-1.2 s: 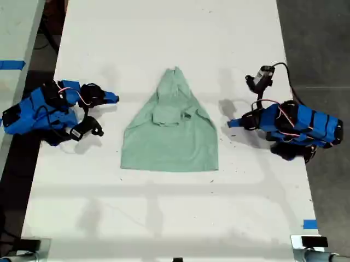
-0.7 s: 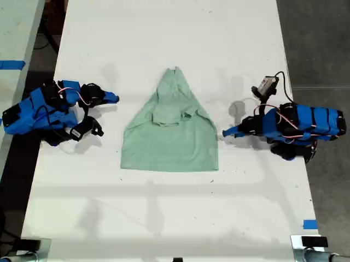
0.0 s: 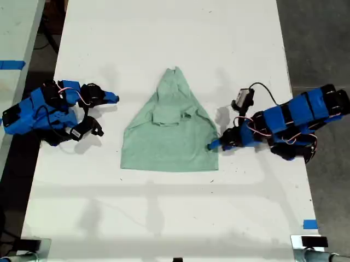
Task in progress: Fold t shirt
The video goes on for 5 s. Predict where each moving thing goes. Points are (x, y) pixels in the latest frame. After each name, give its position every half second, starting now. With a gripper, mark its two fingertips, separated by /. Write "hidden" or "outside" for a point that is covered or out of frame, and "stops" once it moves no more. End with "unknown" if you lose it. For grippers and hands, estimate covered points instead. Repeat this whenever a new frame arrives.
robot's right gripper: (223, 149)/(213, 146) (218, 149)/(217, 149) (209, 143)/(209, 143) (182, 142)/(182, 142) (184, 140)/(175, 141) (229, 133)/(224, 132) (233, 139)/(232, 139) stops

